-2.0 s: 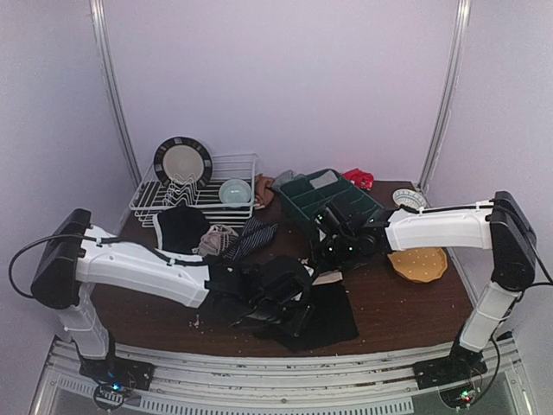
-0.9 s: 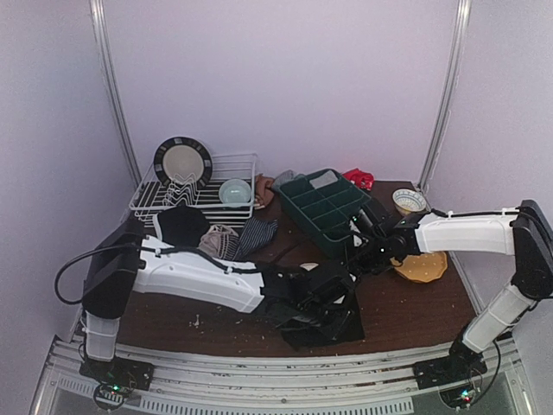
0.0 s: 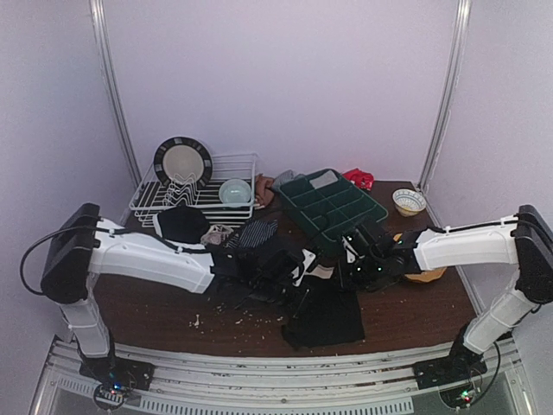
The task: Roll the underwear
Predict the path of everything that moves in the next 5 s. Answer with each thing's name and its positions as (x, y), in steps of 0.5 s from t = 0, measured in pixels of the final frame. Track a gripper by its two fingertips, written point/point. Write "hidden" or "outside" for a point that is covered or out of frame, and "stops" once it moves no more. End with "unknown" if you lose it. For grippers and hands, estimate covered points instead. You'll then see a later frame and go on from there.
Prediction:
black underwear with beige waistband: (325, 310) (332, 313) (330, 314) (327, 313) (322, 311) (319, 311) (322, 311) (322, 310) (325, 313) (321, 313) (311, 312)
left gripper: (294, 316)/(301, 310) (291, 340)/(296, 337) (285, 352)/(293, 348) (307, 308)/(316, 299) (306, 301)/(311, 297) (294, 300)/(300, 297) (276, 327)/(287, 322) (269, 343)/(282, 340) (267, 349)/(280, 347) (263, 351)/(274, 349) (262, 353)/(269, 351)
right gripper: (341, 290)/(347, 290) (353, 300)/(359, 300) (349, 327)/(355, 328) (355, 344)/(360, 343) (351, 346)/(356, 345) (350, 349)/(356, 348) (356, 325)/(364, 325) (354, 318)/(363, 318) (360, 319)/(366, 319) (347, 312)/(351, 312) (319, 299)/(323, 301)

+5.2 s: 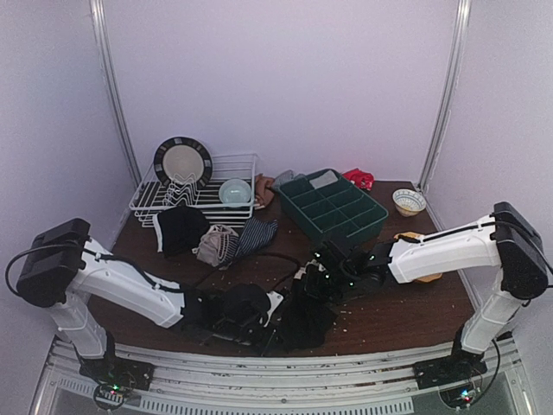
black underwear with beige waistband: (307, 311) (297, 312) (290, 311) (289, 311) (289, 311) (288, 311) (283, 311) (289, 315) (289, 314) (289, 312) (294, 314)
left gripper: (262, 354)/(267, 352) (258, 357)/(263, 354) (251, 359)/(257, 357) (234, 352)/(247, 350) (244, 310)/(261, 301) (276, 280)/(290, 270) (279, 278)/(289, 275) (259, 289)/(270, 285) (262, 281)/(278, 273) (257, 289)/(272, 282) (251, 319)/(265, 313)
right gripper: (305, 293)/(309, 296) (289, 294)/(294, 297) (277, 299)/(283, 301) (275, 289)/(287, 293) (296, 315)/(307, 317) (308, 352)/(316, 354) (303, 360)/(310, 364) (321, 353)/(328, 356) (304, 368)/(313, 373) (308, 358)/(316, 362) (322, 332)/(330, 335)

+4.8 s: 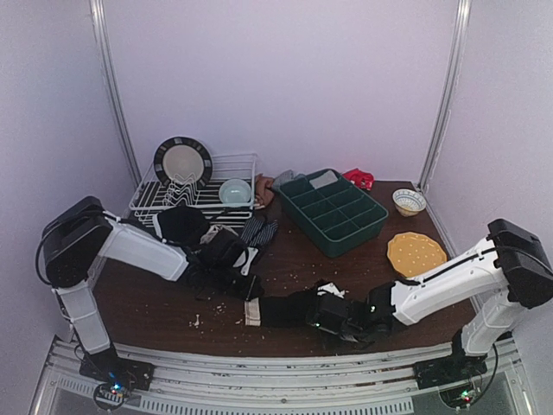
black underwear with beige waistband: (289, 311) (300, 318) (300, 318) (305, 318) (306, 320) (308, 324) (316, 326) (323, 328) (328, 330) (334, 330) (337, 328)
left gripper: (248, 302)/(260, 297) (255, 339)/(270, 333) (229, 321)/(243, 301) (206, 331)/(223, 307) (207, 334)/(224, 311) (214, 337)/(232, 317) (248, 349)/(255, 320) (284, 360)/(284, 328) (310, 366)/(314, 343) (321, 359)/(323, 348) (321, 351)/(324, 345)
right gripper: (321, 342)/(327, 344) (325, 320)/(333, 324) (294, 336)/(311, 351) (272, 362)/(299, 376) (280, 364)/(307, 378) (294, 363)/(319, 378) (309, 360)/(330, 369) (316, 360)/(333, 364) (319, 363)/(336, 365) (321, 364)/(335, 366) (330, 343)/(348, 352)

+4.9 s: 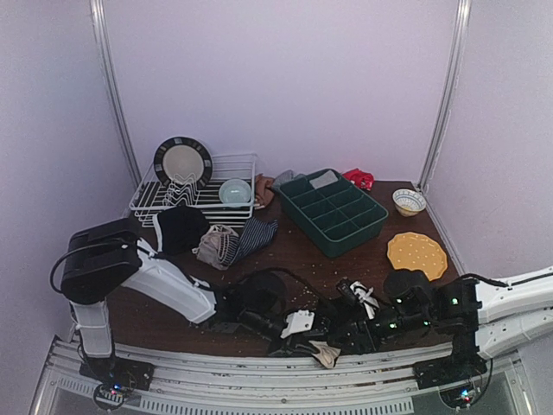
black underwear with beige waistband: (337, 329) (336, 319) (335, 318) (335, 314) (332, 312) (331, 311) (330, 310) (324, 307) (322, 307) (315, 310) (309, 311)
left gripper: (321, 353)/(323, 347) (328, 335)/(331, 330) (326, 332)/(328, 328) (328, 324)/(331, 320) (325, 323)/(327, 319) (325, 320)/(327, 317) (323, 319)/(327, 316) (317, 315)/(323, 307) (298, 307)/(309, 295) (257, 316)/(271, 308) (225, 328)/(246, 310)
right gripper: (329, 343)/(347, 352) (337, 338)/(353, 351) (340, 334)/(357, 351) (337, 332)/(356, 351) (334, 325)/(354, 344) (328, 332)/(344, 351) (323, 329)/(340, 350) (320, 322)/(334, 343) (320, 327)/(337, 351) (306, 331)/(327, 352) (295, 329)/(315, 348)

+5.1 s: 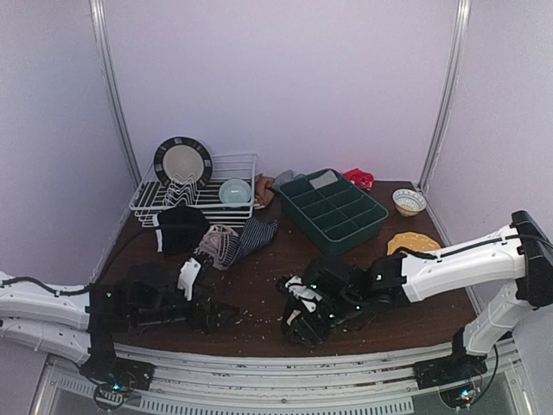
black underwear with beige waistband: (307, 311) (307, 311) (308, 310) (310, 319) (313, 338) (314, 338) (314, 338) (314, 338) (313, 333) (311, 328) (310, 326)
left gripper: (216, 332)/(239, 310) (228, 334)/(253, 316) (231, 336)/(255, 319) (240, 343)/(256, 318) (271, 362)/(271, 324) (294, 374)/(300, 340) (304, 369)/(310, 345) (314, 357)/(316, 348) (307, 346)/(311, 340) (303, 337)/(308, 332) (300, 332)/(304, 328)
right gripper: (291, 329)/(312, 347) (292, 338)/(318, 351) (293, 343)/(318, 356) (299, 345)/(320, 357) (312, 354)/(327, 362) (317, 352)/(328, 358) (318, 351)/(329, 358) (319, 350)/(330, 357) (323, 338)/(339, 349) (326, 331)/(345, 344) (323, 332)/(341, 349)

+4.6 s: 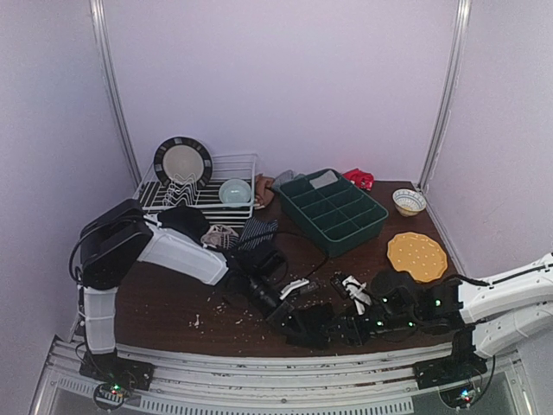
left gripper: (302, 334)/(307, 329) (299, 332)/(303, 327) (287, 326)/(296, 313) (265, 341)/(286, 323) (281, 350)/(298, 333) (308, 356)/(316, 340) (322, 356)/(324, 343) (310, 345)/(314, 337) (299, 335)/(305, 330) (305, 329)/(310, 325) (304, 325)/(309, 321)
right gripper: (327, 329)/(347, 343) (322, 333)/(339, 352) (322, 334)/(336, 354) (324, 331)/(334, 345) (324, 328)/(333, 341) (324, 326)/(333, 339) (324, 326)/(336, 340) (327, 331)/(345, 347) (328, 335)/(353, 354) (316, 334)/(344, 354) (318, 329)/(340, 348)

